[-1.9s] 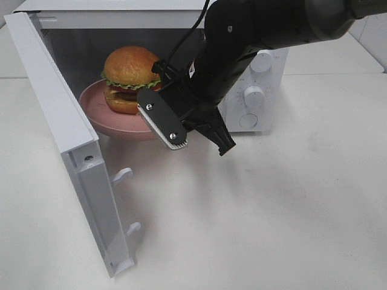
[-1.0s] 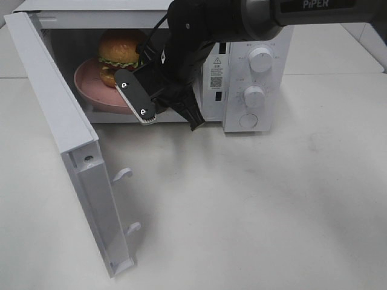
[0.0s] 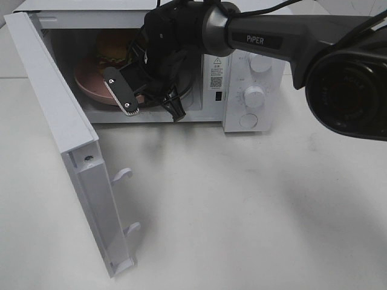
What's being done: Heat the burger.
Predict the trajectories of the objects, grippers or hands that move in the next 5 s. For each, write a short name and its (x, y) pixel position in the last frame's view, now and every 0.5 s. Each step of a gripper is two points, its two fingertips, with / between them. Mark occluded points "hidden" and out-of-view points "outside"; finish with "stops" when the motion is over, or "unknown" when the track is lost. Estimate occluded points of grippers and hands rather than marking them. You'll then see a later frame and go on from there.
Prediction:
pink plate: (121, 80) (132, 76) (126, 76) stops
burger: (120, 53) (132, 51) (126, 52) (126, 56) stops
right gripper: (144, 86)/(141, 93) (151, 83)/(149, 91) (145, 83)/(143, 90) (147, 83)/(145, 92) (154, 83)/(157, 109) (169, 88)/(174, 120) (193, 98)/(196, 131) (218, 100)/(214, 134) (255, 106)/(242, 142) (301, 118)/(284, 156) outside

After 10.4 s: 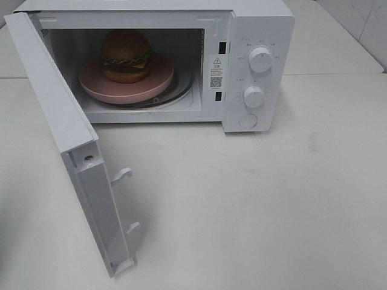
white microwave door: (68, 138) (69, 138) (72, 137) (112, 104) (127, 84) (127, 81) (127, 79) (128, 77) stops
left gripper: outside outside (35, 100)/(38, 105) (90, 88)/(94, 94) (137, 74)/(141, 79) (170, 59)/(174, 64) (191, 52)/(196, 56) (206, 50)/(210, 53) (214, 44)/(219, 48) (207, 70)/(213, 74) (196, 104)/(203, 108)

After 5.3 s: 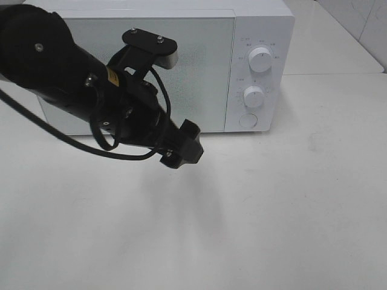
left gripper: (189, 124)/(197, 129) (96, 120)/(104, 124) outside outside outside outside outside outside outside outside outside

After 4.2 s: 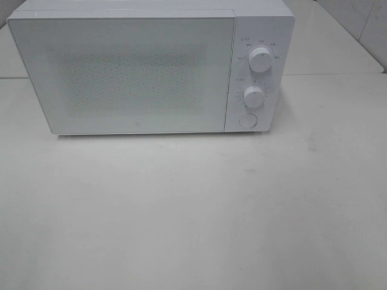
right gripper: outside outside (360, 37)/(385, 43) (317, 58)/(352, 55) (279, 83)/(321, 87) (258, 121)/(301, 124) (259, 126)/(301, 127) (251, 113)/(293, 115) (241, 93)/(281, 94) (233, 91)/(273, 92) (235, 91)/(272, 93)

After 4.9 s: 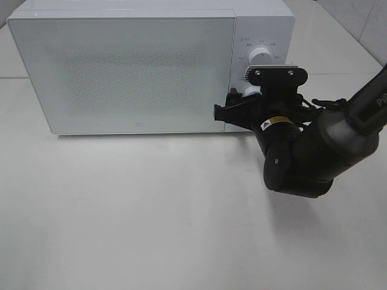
right gripper: (233, 91)/(273, 92) (239, 92)/(268, 94) (243, 92)/(264, 95) (243, 92)/(264, 96) (245, 89)/(263, 100) (248, 87)/(260, 104) (251, 86)/(257, 105) (254, 85)/(253, 107) (257, 86)/(251, 107) stops

